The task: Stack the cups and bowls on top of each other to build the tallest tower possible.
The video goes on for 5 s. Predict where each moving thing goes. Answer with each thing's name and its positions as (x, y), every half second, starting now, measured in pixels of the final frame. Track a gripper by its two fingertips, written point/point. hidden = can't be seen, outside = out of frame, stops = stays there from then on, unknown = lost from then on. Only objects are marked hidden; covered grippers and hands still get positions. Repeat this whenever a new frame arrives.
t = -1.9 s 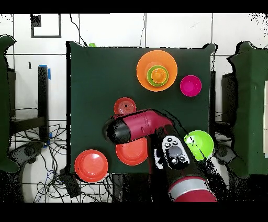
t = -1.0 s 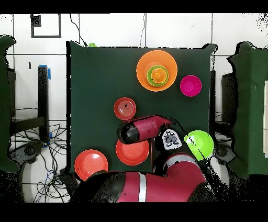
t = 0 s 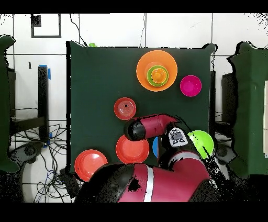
small red bowl: (125, 108) (125, 108) (125, 108) (125, 108) (125, 108) (126, 108) (127, 108) (130, 107) (131, 107) (130, 109) (129, 109)
gripper: (139, 121)/(146, 121) (146, 112)/(154, 113) (148, 109)/(156, 110) (138, 104)/(146, 106) (133, 104)/(141, 106) (128, 105)/(136, 106) (132, 104)/(136, 104) (136, 103)/(136, 103) (134, 99)/(139, 100) (132, 99)/(140, 100) (135, 100)/(143, 101)

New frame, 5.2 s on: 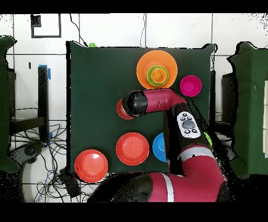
small red bowl: (128, 109) (128, 109) (128, 109) (127, 108) (126, 111) hidden hidden hidden hidden (136, 106) (133, 105)
gripper: (136, 100)/(143, 101) (136, 106)/(144, 108) (133, 108)/(141, 110) (130, 112)/(138, 113) (128, 118)/(136, 118) (130, 117)/(137, 117) (134, 111)/(137, 111) (137, 109)/(140, 109) (140, 106)/(143, 106) (145, 106)/(146, 106) (144, 109)/(144, 109)

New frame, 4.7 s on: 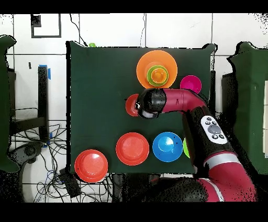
small red bowl: (137, 105) (131, 104) (126, 97) (131, 93) (149, 90) (157, 78) (157, 65) (161, 64) (166, 65) (167, 68) (161, 76)
gripper: (146, 108)/(146, 108) (141, 107)/(141, 107) (134, 102)/(134, 102) (144, 93)/(144, 93) (165, 88)/(165, 88) (172, 74)/(172, 74) (169, 60)/(169, 60) (173, 60)/(173, 60) (179, 60)/(179, 60) (179, 64)/(179, 64) (173, 71)/(173, 71)

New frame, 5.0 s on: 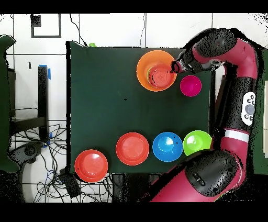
small red bowl: (161, 76) (157, 81) (157, 79) (158, 77) (160, 78) (162, 79) (163, 80) (163, 80) (162, 80) (159, 77) (157, 77)
gripper: (173, 71)/(173, 71) (168, 76)/(168, 76) (168, 73)/(168, 73) (170, 70)/(170, 70) (172, 73)/(172, 73) (173, 74)/(173, 74) (171, 75)/(178, 72) (171, 75)/(178, 72) (171, 73)/(174, 72) (171, 71)/(171, 71) (169, 71)/(169, 71)

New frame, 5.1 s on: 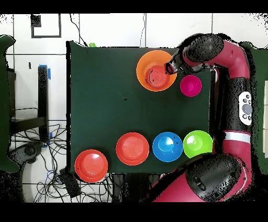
small red bowl: (157, 77) (157, 75) (158, 72) (161, 71) (163, 71) (164, 75) (157, 80) (155, 81) (157, 79) (159, 76) (160, 75)
gripper: (168, 70)/(168, 70) (169, 69)/(169, 69) (171, 66)/(171, 66) (173, 64)/(173, 64) (175, 65)/(175, 65) (175, 70)/(175, 70) (168, 74)/(168, 74) (167, 74)/(167, 74) (168, 73)/(168, 73) (171, 69)/(171, 69) (169, 70)/(174, 67)

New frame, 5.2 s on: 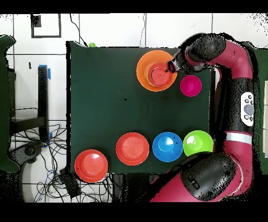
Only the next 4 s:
gripper: (168, 70)/(175, 67) (168, 70)/(175, 67) (172, 66)/(179, 62) (173, 55)/(182, 50) (169, 58)/(179, 53) (153, 80)/(164, 76) (131, 96)/(142, 95) (134, 97)/(143, 97) (140, 103)/(149, 104)

